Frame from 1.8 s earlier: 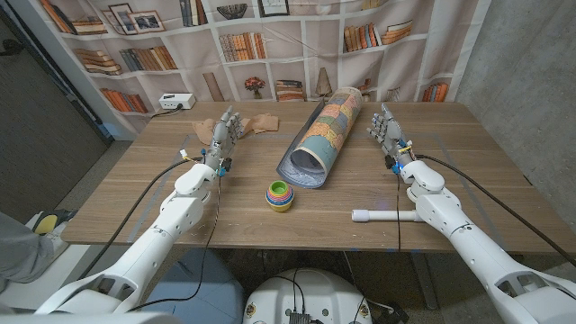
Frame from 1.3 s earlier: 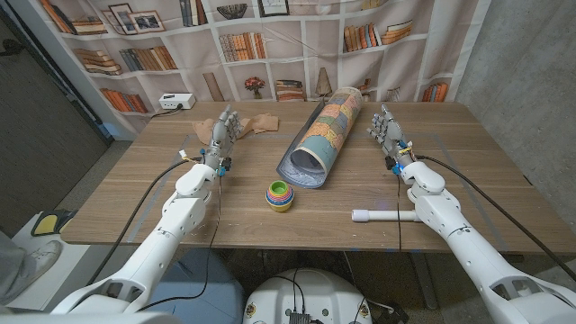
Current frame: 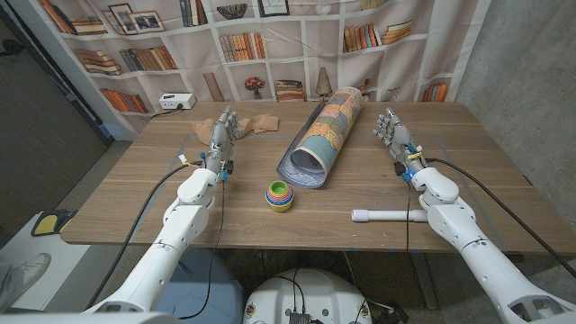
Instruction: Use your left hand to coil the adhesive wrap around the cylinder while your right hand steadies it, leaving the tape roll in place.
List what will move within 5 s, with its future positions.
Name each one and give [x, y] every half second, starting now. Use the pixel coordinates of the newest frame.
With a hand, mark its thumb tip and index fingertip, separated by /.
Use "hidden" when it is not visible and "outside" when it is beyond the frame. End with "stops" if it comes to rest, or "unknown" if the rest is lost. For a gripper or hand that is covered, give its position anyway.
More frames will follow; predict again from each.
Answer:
right robot hand: [381, 116]/[389, 108] [379, 117]/[385, 110] [376, 119]/[380, 113] [375, 121]/[375, 115] [371, 125]/[367, 120] [364, 130]/[359, 126] [357, 131]/[368, 128] [356, 134]/[371, 130] [355, 138]/[372, 132] [356, 143]/[374, 133] [357, 147]/[376, 134]

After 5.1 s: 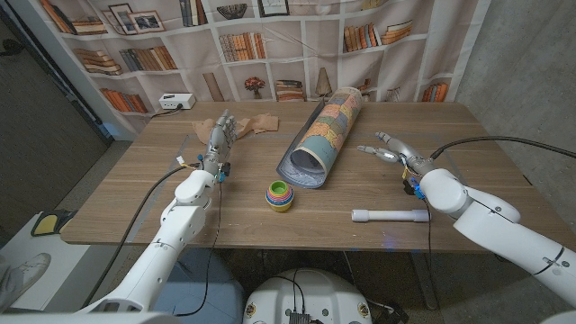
right robot hand: [357, 148]/[376, 134] [359, 151]/[377, 136] [361, 154]/[379, 138] [362, 155]/[380, 140] [363, 157]/[381, 142] [365, 160]/[384, 145] [368, 163]/[387, 149] [370, 166]/[389, 152] [373, 169]/[392, 155] [374, 172]/[393, 157] [374, 174]/[394, 158]

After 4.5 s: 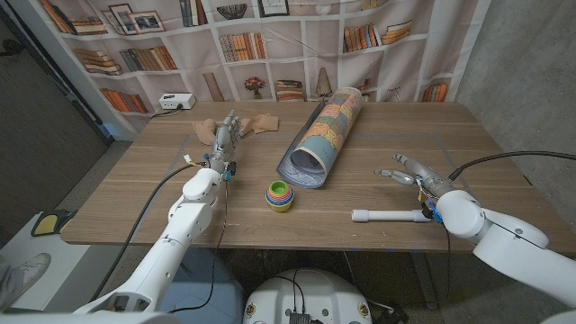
right robot hand: [374, 172]/[393, 157] [374, 174]/[394, 158] [374, 178]/[393, 162] [374, 181]/[391, 165] [375, 185]/[390, 167] [376, 190]/[390, 170] [380, 193]/[392, 172] [382, 197]/[393, 175] [384, 203]/[393, 178] [386, 208]/[394, 181] [389, 212]/[396, 184]

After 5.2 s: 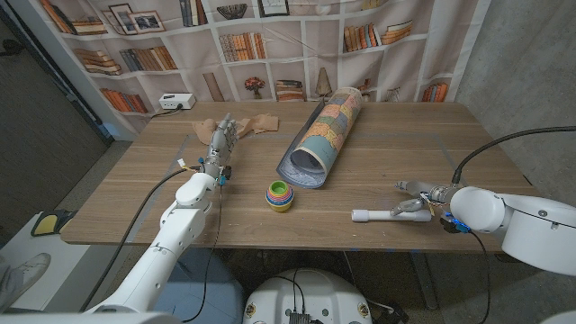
right robot hand: [391, 214]/[396, 185] [395, 217]/[398, 189] [399, 219]/[399, 193] [402, 220]/[400, 196] [404, 221]/[400, 199] [404, 221]/[399, 203] [405, 221]/[399, 206] stops

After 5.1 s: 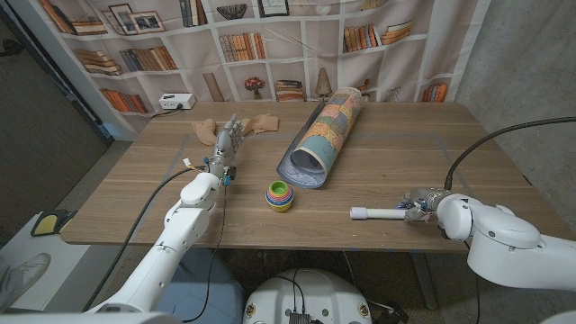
white capped plastic pipe: [390, 214] [386, 210] [383, 210] [381, 208] [381, 202] [378, 193] [375, 187] [373, 181] [372, 175] [371, 171] [371, 169]
left robot hand: [239, 121]/[235, 114] [238, 123]/[234, 116] [237, 123]/[233, 116] [236, 123]/[232, 116] [236, 122]/[231, 115] [234, 120]/[229, 113] [233, 118]/[228, 112] [232, 116]/[227, 110] [232, 115]/[227, 108] [233, 111]/[228, 104] [234, 107]/[229, 101]
right robot hand: [405, 221]/[397, 208] [404, 221]/[395, 206] [401, 224]/[393, 206] [400, 224]/[392, 205] [400, 220]/[392, 199] [397, 210]/[389, 190] [394, 202]/[386, 183] [392, 196]/[384, 177] [390, 190]/[382, 172] [390, 185]/[381, 166] [390, 182]/[381, 163]

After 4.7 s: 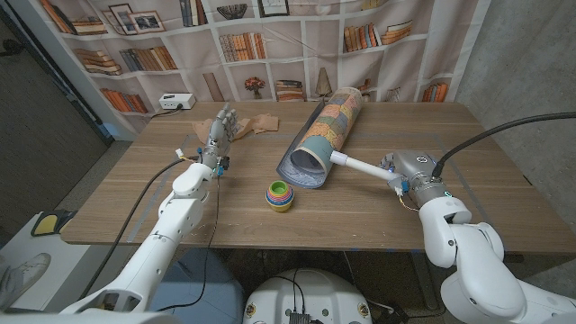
left robot hand: [233, 110]/[229, 103] [235, 106]/[230, 100] [235, 102]/[230, 97] [233, 97]/[229, 93] [227, 94]/[224, 91] [225, 93]/[223, 90] [225, 90]/[223, 87] [226, 87]/[222, 82] [227, 84]/[220, 77] [228, 82]/[220, 71] [231, 81]/[222, 65]

